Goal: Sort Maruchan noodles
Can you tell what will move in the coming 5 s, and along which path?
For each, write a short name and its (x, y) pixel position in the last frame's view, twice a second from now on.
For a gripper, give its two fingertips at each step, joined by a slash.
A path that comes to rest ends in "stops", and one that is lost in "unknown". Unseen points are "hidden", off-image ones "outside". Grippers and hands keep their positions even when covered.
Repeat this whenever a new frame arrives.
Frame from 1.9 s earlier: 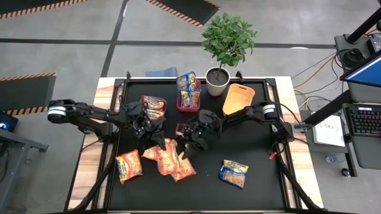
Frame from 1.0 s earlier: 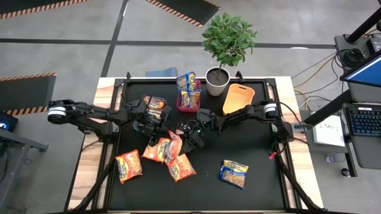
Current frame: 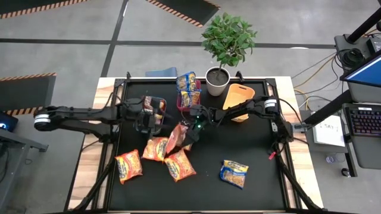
orange noodle packet: (176, 137) (169, 135) (168, 135) (168, 135) (170, 135) (174, 135) (182, 137) stops
dark red noodle packet: (185, 136) (185, 135) (185, 135) (186, 134) (189, 134) (192, 133) (201, 134) (205, 135) stops
left gripper: (168, 127)/(171, 118) (169, 127)/(170, 119) (162, 133)/(164, 129) (158, 140)/(163, 135) (161, 144)/(166, 139) (166, 146)/(170, 143) (171, 148)/(174, 145) (176, 142)/(177, 138) stops
right gripper: (181, 146)/(177, 141) (181, 146)/(179, 139) (188, 141)/(185, 129) (198, 138)/(195, 125) (199, 139)/(198, 129) (196, 140)/(196, 133) (196, 138)/(196, 132) (197, 136)/(197, 131) (195, 138)/(194, 133) (193, 138)/(192, 133) (190, 139)/(188, 129)

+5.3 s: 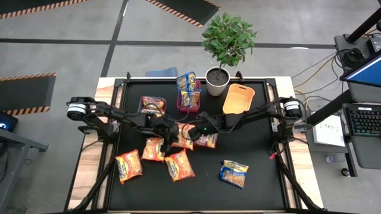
right gripper: (188, 140)/(184, 124) (186, 139)/(179, 124) (185, 138)/(177, 125) (185, 137)/(179, 127) (185, 139)/(182, 134) (187, 141)/(185, 137) (188, 141)/(185, 137) (187, 142)/(185, 138) (187, 140)/(186, 137) (189, 137)/(188, 134) (188, 136)/(186, 132)

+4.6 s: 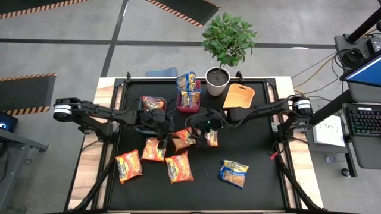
orange noodle packet: (183, 139) (183, 139) (184, 136) (189, 131) (210, 114) (234, 97) (241, 92) (239, 92) (238, 92) (239, 90) (240, 90)
left gripper: (179, 139)/(180, 137) (179, 138)/(180, 136) (180, 137)/(181, 135) (171, 130)/(174, 119) (161, 125)/(164, 114) (162, 126)/(165, 114) (165, 126)/(167, 114) stops
right gripper: (190, 137)/(189, 133) (188, 136)/(186, 132) (188, 134)/(186, 131) (196, 130)/(194, 127) (216, 115)/(214, 111) (238, 100)/(237, 96) (244, 95)/(243, 90) (241, 94)/(240, 90) (239, 94)/(238, 90) (240, 93)/(238, 88) (242, 91)/(239, 82)

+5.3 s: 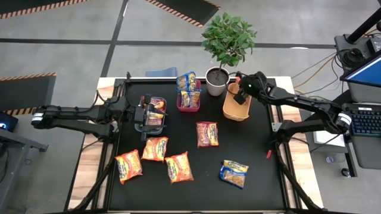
left gripper: (166, 126)/(168, 115) (169, 127)/(170, 116) (172, 128)/(173, 117) (174, 130)/(175, 118) (183, 133)/(184, 124) (191, 134)/(192, 126) (197, 131)/(198, 125) (201, 129)/(200, 122) (204, 130)/(202, 126) (204, 132)/(202, 128) (202, 136)/(202, 133)
right gripper: (242, 89)/(239, 77) (234, 103)/(232, 92) (226, 117)/(225, 107) (218, 130)/(218, 122) (210, 140)/(211, 129) (209, 142)/(210, 130) (209, 141)/(210, 131) (209, 141)/(210, 132) (209, 140)/(210, 133) (212, 138)/(211, 132) (214, 139)/(213, 134)

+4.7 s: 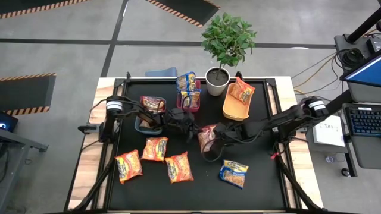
dark red noodle packet: (208, 138) (207, 141) (206, 144) (204, 146) (202, 147) (199, 143) (192, 140) (190, 138) (191, 138) (196, 140) (199, 141)
left gripper: (203, 132)/(202, 128) (202, 138)/(203, 135) (201, 142)/(203, 139) (201, 143)/(202, 140) (200, 142)/(201, 140) (192, 136)/(195, 131) (168, 117)/(170, 109) (154, 109)/(157, 102) (163, 115)/(164, 108) (173, 126)/(175, 121) (183, 139)/(186, 135)
right gripper: (213, 137)/(213, 131) (215, 140)/(214, 135) (211, 141)/(210, 138) (207, 142)/(206, 139) (204, 143)/(202, 140) (201, 140)/(200, 137) (192, 131)/(190, 129) (185, 126)/(184, 124) (190, 133)/(189, 129) (199, 138)/(199, 132) (207, 141)/(207, 134)

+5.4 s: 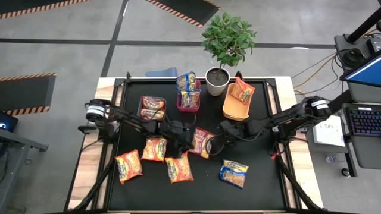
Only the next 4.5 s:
dark red noodle packet: (202, 142) (200, 142) (199, 142) (196, 142) (184, 132) (169, 119) (156, 109) (150, 113) (149, 117) (149, 118)
left gripper: (190, 149)/(194, 146) (190, 150)/(194, 147) (190, 150)/(194, 147) (189, 150)/(193, 147) (173, 136)/(177, 133) (154, 119)/(158, 115) (138, 105)/(142, 100) (135, 105)/(140, 100) stops
right gripper: (213, 143)/(214, 136) (204, 143)/(206, 138) (195, 144)/(198, 139) (194, 142)/(196, 139) (184, 133)/(185, 130) (171, 123)/(172, 119) (159, 114)/(159, 111) (151, 115)/(153, 112) (150, 120)/(154, 115) (151, 124)/(154, 115)

